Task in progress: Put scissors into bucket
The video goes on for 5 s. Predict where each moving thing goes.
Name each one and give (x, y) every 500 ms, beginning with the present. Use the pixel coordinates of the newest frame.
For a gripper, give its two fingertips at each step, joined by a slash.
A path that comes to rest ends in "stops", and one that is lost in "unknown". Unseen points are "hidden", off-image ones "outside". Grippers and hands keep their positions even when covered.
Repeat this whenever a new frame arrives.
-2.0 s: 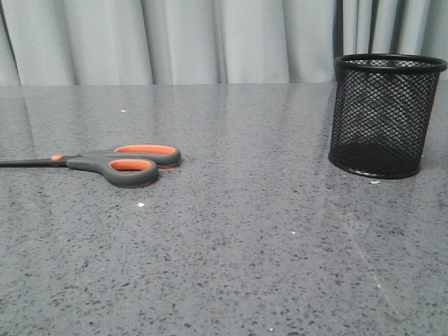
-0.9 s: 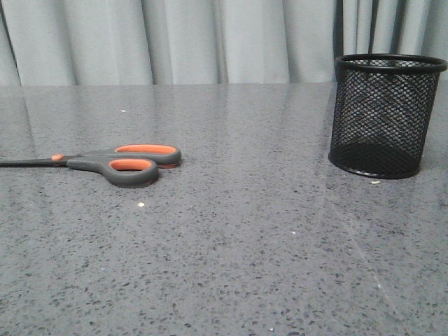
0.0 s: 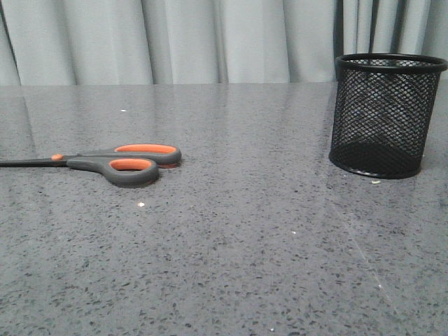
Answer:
grey and orange scissors: (99, 163) (99, 163) (99, 163) (99, 163) (99, 163) (99, 163) (99, 163) (99, 163) (107, 114) (115, 55) hidden
robot's left gripper: outside outside (24, 47)/(11, 70) (60, 61)/(48, 82) (53, 107)/(26, 132) (83, 136)/(60, 158) (84, 141)/(65, 158) (86, 154)/(65, 170) (81, 156)/(70, 165) (94, 59)/(89, 67) outside

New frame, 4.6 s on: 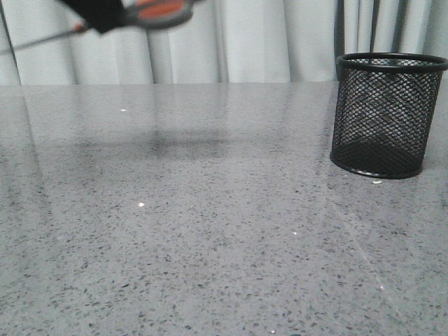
grey and orange scissors: (120, 20) hidden hidden hidden hidden hidden hidden (399, 29) (406, 55) (414, 68) (414, 68)
robot's left gripper: (101, 22)/(97, 30) outside outside outside outside outside stops

